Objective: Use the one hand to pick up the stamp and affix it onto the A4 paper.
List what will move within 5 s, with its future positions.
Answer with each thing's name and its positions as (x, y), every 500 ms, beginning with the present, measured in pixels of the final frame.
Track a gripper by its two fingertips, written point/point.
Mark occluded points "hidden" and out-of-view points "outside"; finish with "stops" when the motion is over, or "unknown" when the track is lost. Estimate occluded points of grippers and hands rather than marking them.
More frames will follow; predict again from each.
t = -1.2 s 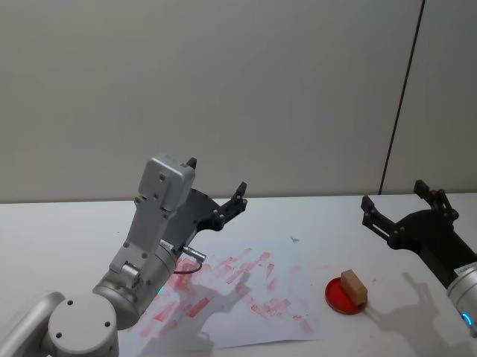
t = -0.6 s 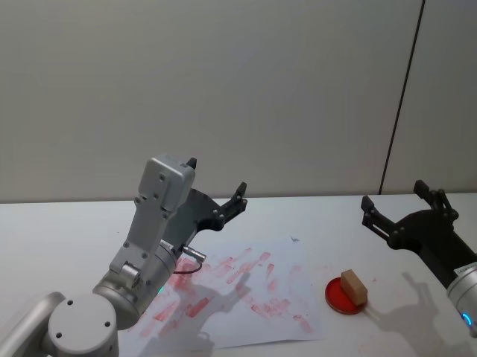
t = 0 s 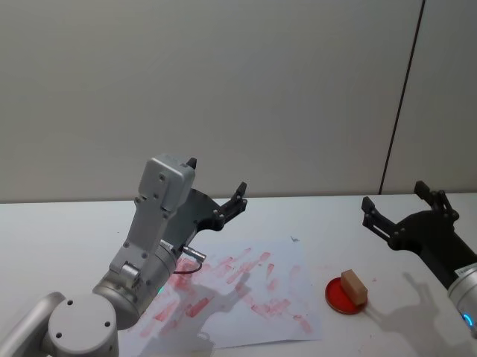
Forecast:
wooden stamp: (354, 287) (354, 287) (354, 287) (354, 287) (353, 287) (352, 288) (350, 288) (336, 278) (319, 258) (269, 260) (250, 299)
robot's right gripper: (368, 204)/(417, 188) (381, 228)/(429, 213) (372, 267)/(418, 250) (348, 282)/(392, 264) (329, 287)/(371, 268) (323, 290)/(360, 272) (329, 286)/(349, 277) (334, 284)/(343, 279) (306, 253)/(315, 249) (255, 256)/(263, 251) (237, 295)/(245, 289)

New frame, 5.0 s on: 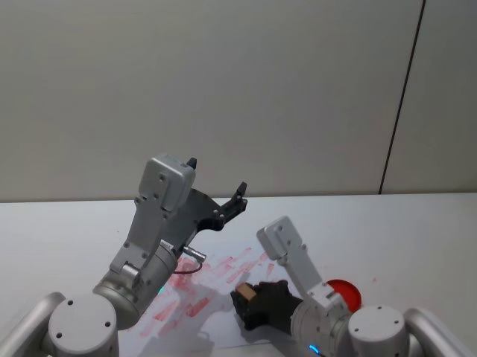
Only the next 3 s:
wooden stamp: (250, 299) (246, 292) (246, 274) (291, 262) (335, 264) (343, 276) (342, 282)
robot's right gripper: (237, 295)/(245, 289) (233, 302)/(241, 296) (229, 271)/(237, 266) (279, 241)/(288, 237) (323, 262)/(332, 257) (330, 273)/(339, 268) (330, 280)/(339, 275)

